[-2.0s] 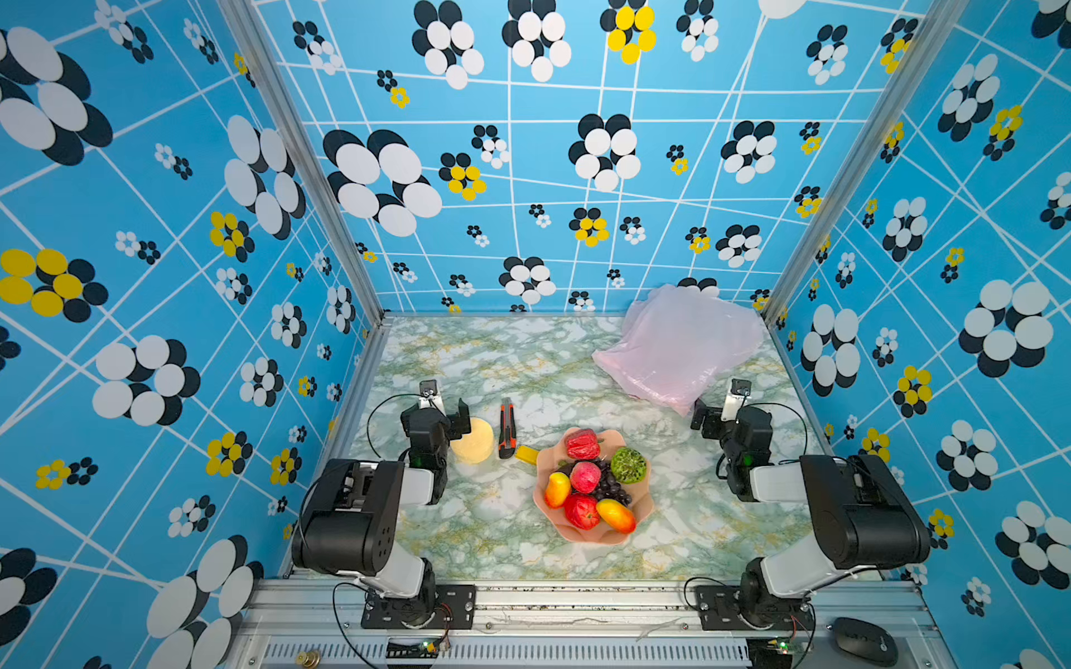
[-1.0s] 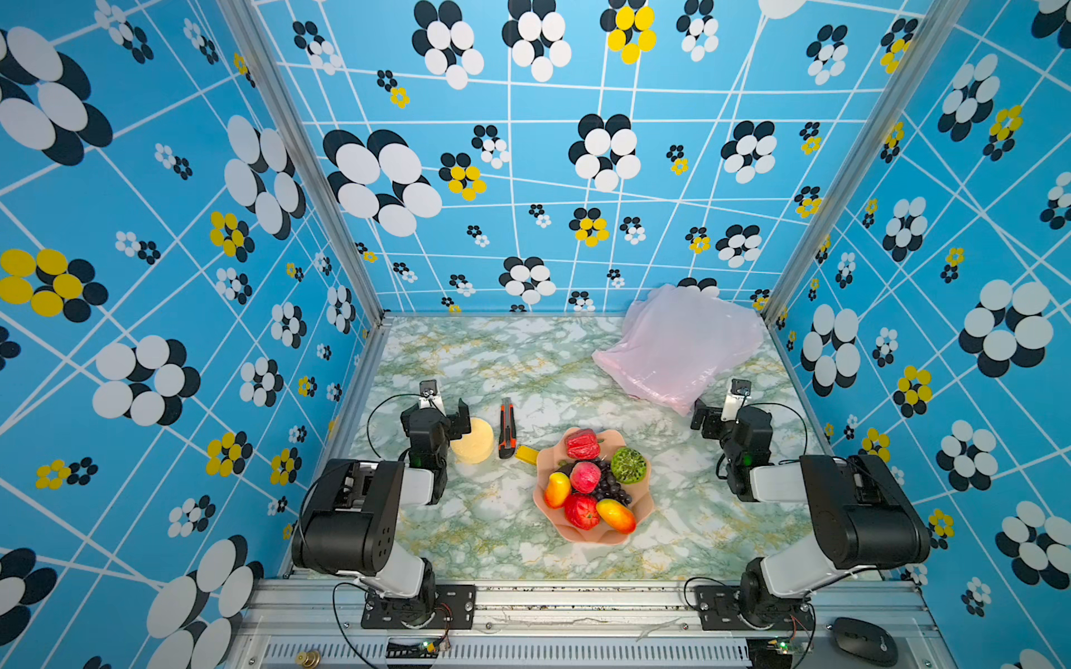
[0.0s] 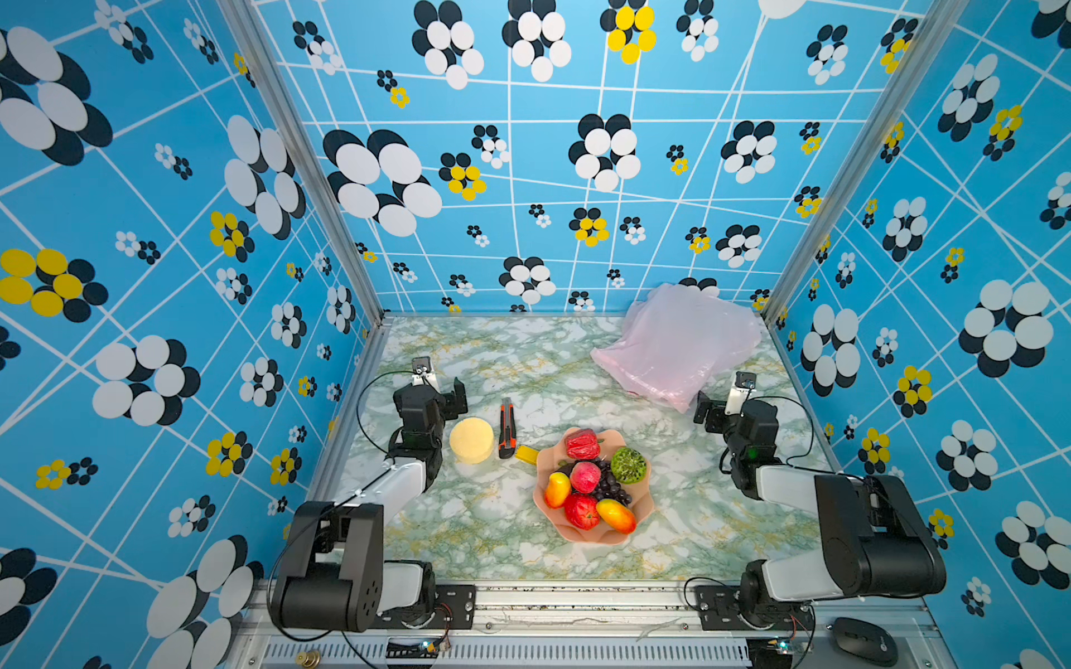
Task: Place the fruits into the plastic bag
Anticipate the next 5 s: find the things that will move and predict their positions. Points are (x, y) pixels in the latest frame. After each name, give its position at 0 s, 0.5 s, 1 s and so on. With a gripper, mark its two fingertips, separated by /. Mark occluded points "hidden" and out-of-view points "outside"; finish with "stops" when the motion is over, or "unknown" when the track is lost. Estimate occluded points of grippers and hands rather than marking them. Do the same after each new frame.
robot's left gripper: (412, 381)/(454, 377) (417, 376)/(459, 364) (443, 389)/(480, 372) (473, 408)/(505, 390) (511, 464)/(543, 447) stops
robot's right gripper: (700, 393)/(742, 398) (718, 358)/(760, 370) (709, 361)/(745, 380) (694, 359)/(720, 386) (668, 432)/(691, 454) (666, 497)/(679, 510) (651, 506)/(662, 516) (647, 504)/(655, 510) (646, 502)/(649, 504) (646, 498)/(647, 499) (644, 489)/(644, 490)

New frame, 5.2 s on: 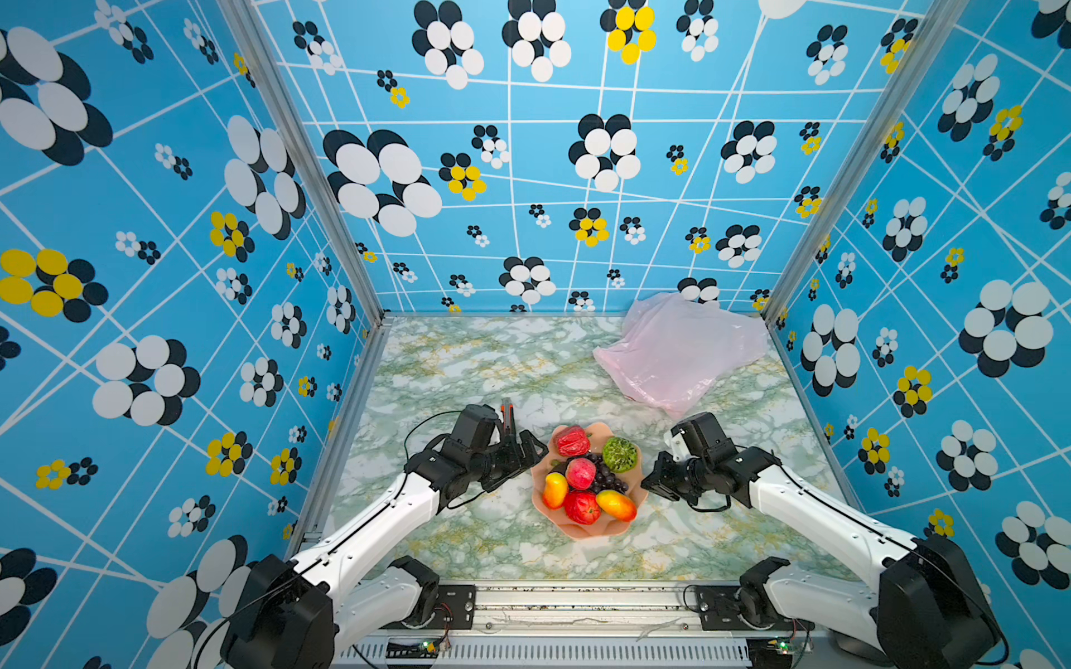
pink plastic bag: (679, 350) (679, 350) (679, 350) (679, 350) (679, 350) (678, 352) (640, 345) (621, 323) (603, 342) (593, 388) (591, 400)
robot's left gripper: (515, 467)/(546, 448) (514, 469)/(546, 450) (516, 466)/(547, 446) (511, 452)/(543, 434) (487, 457)/(518, 439) (481, 459)/(511, 439) (481, 458)/(511, 438) (473, 407)/(496, 384) (471, 376)/(488, 351) (481, 407)/(499, 378) (490, 402)/(507, 374)
robot's right gripper: (643, 485)/(644, 485) (650, 472)/(652, 473) (650, 461)/(667, 471) (712, 389)/(739, 419) (746, 338)/(762, 371) (745, 333)/(753, 350) (694, 302)/(694, 303) (653, 261)/(654, 260) (642, 343)/(643, 342) (629, 402)/(629, 400) (628, 414)/(629, 413)

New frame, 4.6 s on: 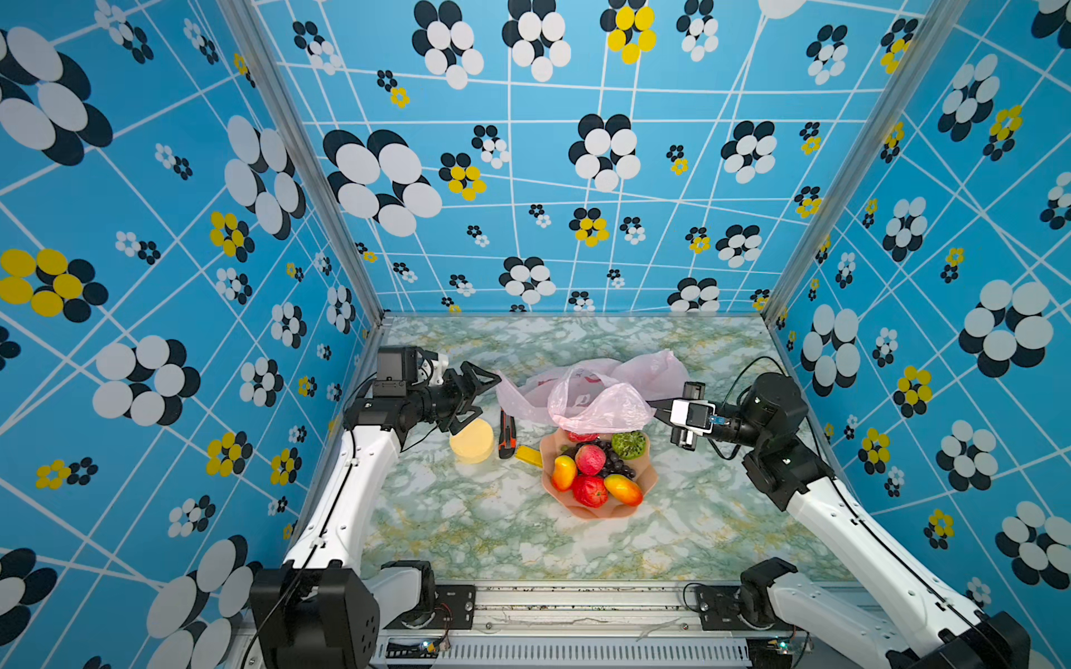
pink plastic bag: (592, 395) (591, 402) (593, 405) (616, 382) (634, 376) (639, 392) (645, 401) (649, 401) (652, 399) (623, 290) (590, 281)
robot's left gripper: (482, 406)/(499, 378) (494, 402)/(509, 375) (507, 388)/(511, 381) (549, 341)/(549, 341) (589, 331)/(589, 331) (609, 344)/(609, 344) (625, 351)/(625, 351) (626, 352)/(626, 352) (600, 356)/(600, 356) (546, 228)/(546, 228) (531, 317)/(531, 317)
robot's right gripper: (630, 404)/(630, 403) (628, 415)/(628, 414) (627, 421)/(627, 419) (669, 382)/(706, 359) (700, 420)/(737, 424) (674, 437)/(707, 445) (635, 442)/(668, 448) (643, 442)/(651, 444) (685, 423)/(686, 424) (679, 240)/(680, 240) (652, 314)/(653, 314)

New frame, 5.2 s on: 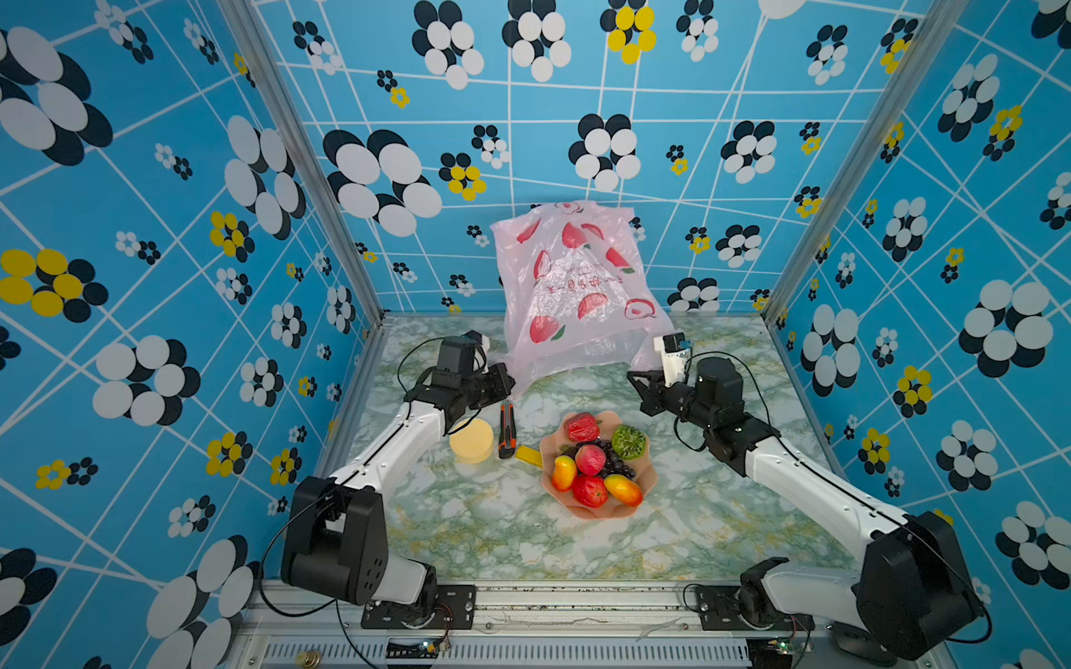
pink plastic bag: (576, 291) (579, 333) (580, 327) (595, 217) (594, 246) (548, 341) (521, 352) (512, 369) (521, 366) (526, 374) (528, 375)
robot's left gripper: (513, 377)/(513, 377) (514, 333)/(514, 333) (508, 324)/(508, 324) (548, 190)/(548, 190) (515, 386)/(515, 386) (494, 343)/(494, 343) (454, 361)/(454, 361) (468, 402)/(468, 402) (494, 401)/(494, 401) (503, 404)/(503, 404) (503, 403)/(503, 403)
robot's right gripper: (628, 374)/(628, 374) (632, 327)/(633, 327) (627, 305)/(628, 305) (669, 190)/(671, 189) (609, 396)/(610, 395) (609, 320)/(610, 319) (569, 317)/(570, 316) (571, 328)/(591, 322) (618, 352)/(645, 349) (630, 456)/(661, 444) (624, 499)/(655, 474)

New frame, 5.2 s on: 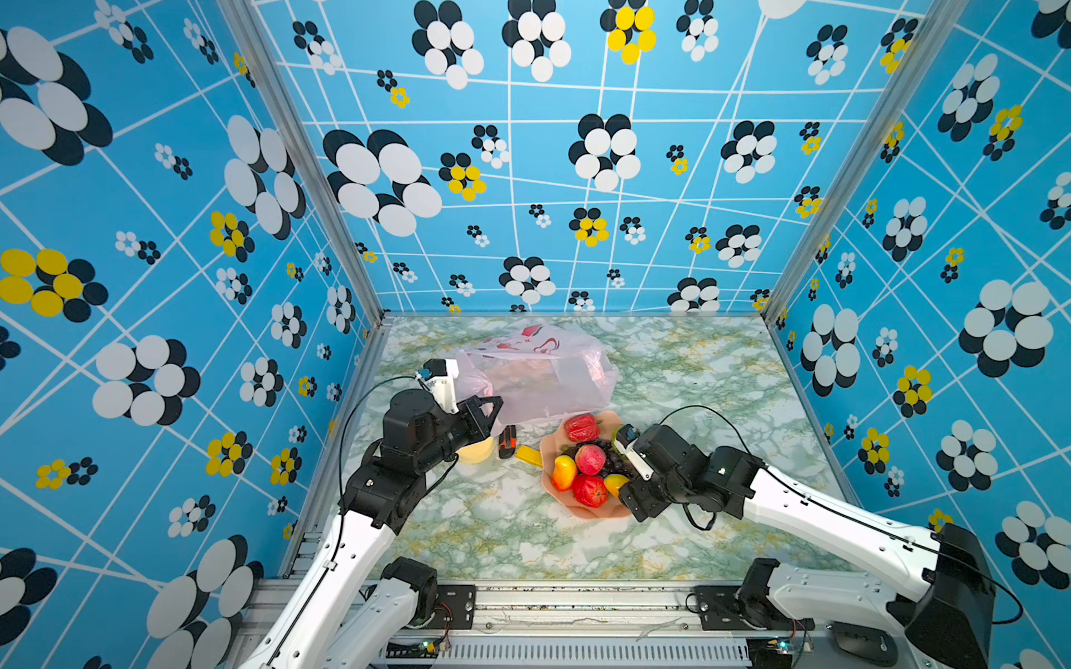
orange-red mango: (623, 488) (623, 488) (623, 488) (628, 482) (633, 471) (602, 432) (549, 408) (524, 388) (518, 369) (515, 374) (516, 378)
robot's left gripper: (502, 400)/(502, 400) (502, 398)/(502, 398) (503, 396)/(503, 396) (504, 397)/(504, 397) (507, 396)/(507, 396) stops
robot's right gripper: (621, 498)/(651, 474) (613, 499)/(639, 477) (613, 496)/(635, 477) (618, 493)/(635, 479) (622, 478)/(639, 466) (600, 440)/(612, 428) (526, 413)/(540, 403) (514, 383)/(534, 375) (519, 354)/(548, 345) (551, 355)/(578, 340) (581, 378)/(601, 357)

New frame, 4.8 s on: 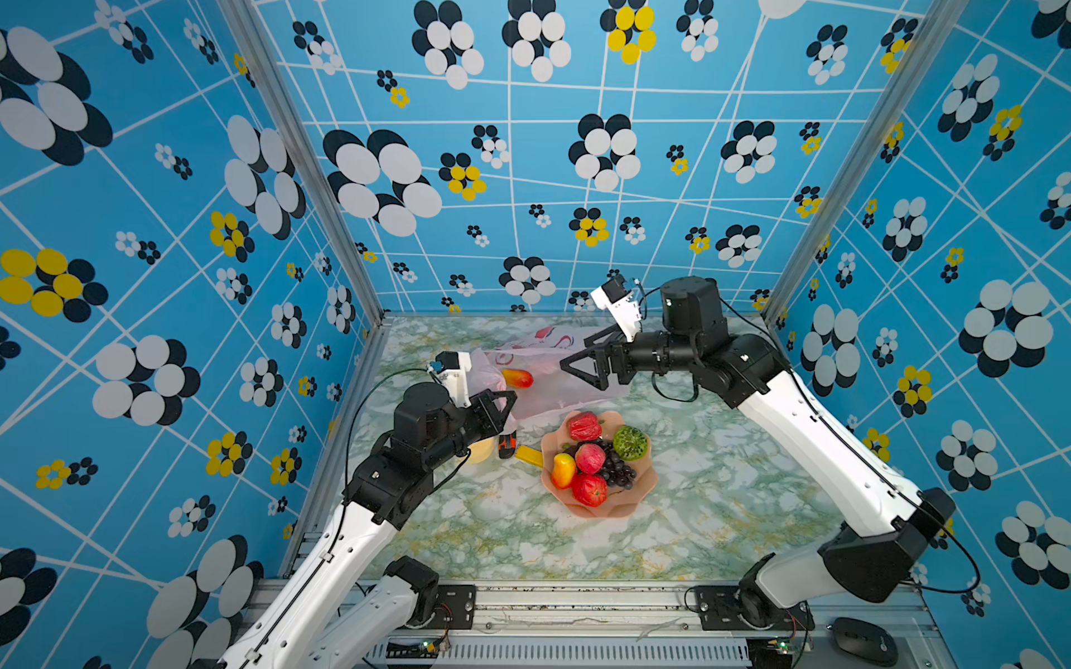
orange-red mango: (515, 376) (517, 380) (517, 381) (517, 382) (515, 383) (506, 383) (504, 383) (504, 383) (497, 383) stops
bumpy green fruit: (629, 443) (629, 443) (629, 443) (629, 443) (629, 443) (629, 443) (629, 443) (629, 443) (629, 442) (631, 435) (621, 414)
robot's right gripper: (561, 365)/(585, 344) (612, 400)/(636, 382) (629, 448)/(665, 438) (620, 449)/(660, 440) (614, 442)/(649, 434) (613, 445)/(646, 437) (616, 444)/(642, 438) (609, 442)/(648, 434) (611, 445)/(645, 438) (617, 439)/(646, 432) (629, 424)/(657, 420)

